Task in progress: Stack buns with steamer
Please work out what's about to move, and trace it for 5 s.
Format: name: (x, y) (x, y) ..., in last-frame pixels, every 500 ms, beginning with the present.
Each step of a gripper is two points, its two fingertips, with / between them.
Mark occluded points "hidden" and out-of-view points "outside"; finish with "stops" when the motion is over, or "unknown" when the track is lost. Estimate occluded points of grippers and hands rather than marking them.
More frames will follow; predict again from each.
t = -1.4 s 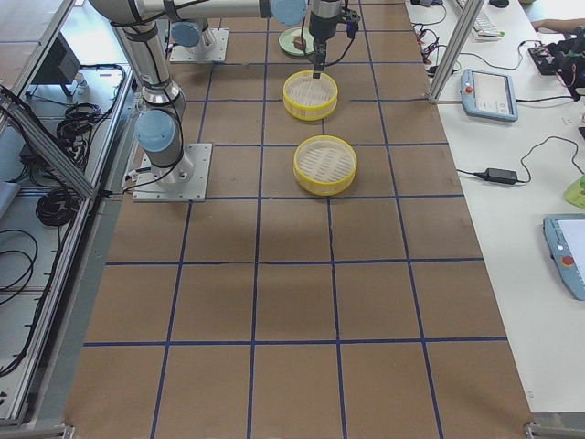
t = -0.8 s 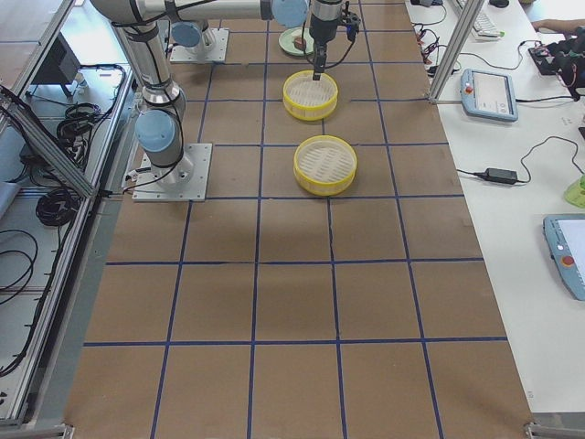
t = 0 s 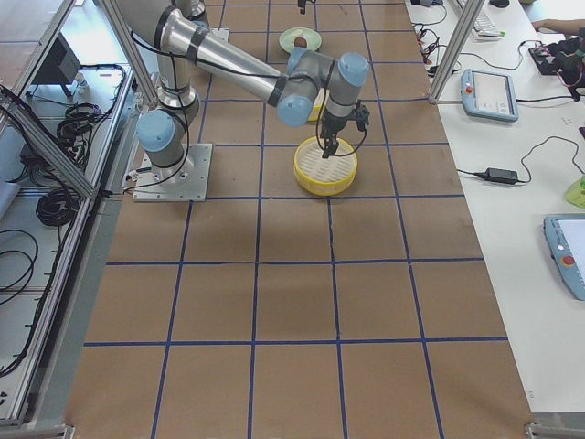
yellow steamer tray: (324, 165) (324, 165) (325, 165) (325, 163) (325, 162) (325, 149) (324, 134) (323, 118) (320, 99) (318, 85) (314, 81)
white bun: (297, 36) (297, 36) (297, 35) (298, 30) (299, 24) hidden hidden hidden hidden hidden hidden
left gripper: (303, 14)/(303, 10) (300, 26)/(301, 22) (298, 38)/(299, 34) (299, 32)/(300, 27) (301, 25)/(301, 21) (304, 36)/(304, 33) (308, 51)/(308, 48) (312, 65)/(312, 62) (315, 51)/(315, 47) (314, 42)/(314, 38) (309, 42)/(309, 38)
right gripper: (326, 158)/(328, 153) (329, 178)/(330, 172) (332, 196)/(333, 190) (334, 191)/(334, 186) (335, 187)/(336, 182) (335, 172)/(336, 167) (334, 155)/(335, 151) (333, 138)/(333, 134) (328, 119)/(329, 114) (323, 104)/(324, 99) (319, 99)/(320, 94)

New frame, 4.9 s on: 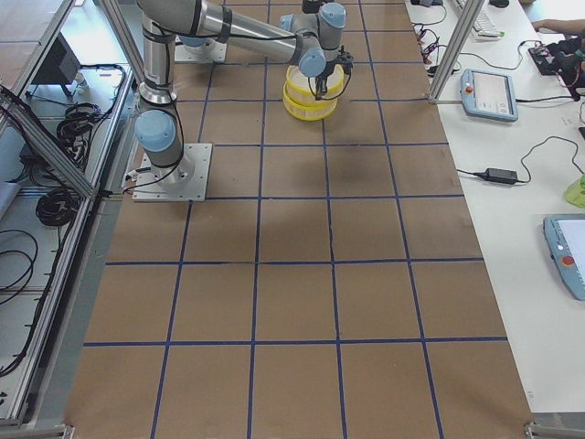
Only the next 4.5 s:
right gripper: (319, 99)/(320, 94) (318, 99)/(318, 95) (316, 100)/(317, 95) (315, 101)/(315, 96) (317, 101)/(318, 96) (320, 102)/(321, 96) (317, 91)/(318, 86) (313, 76)/(314, 71) stops

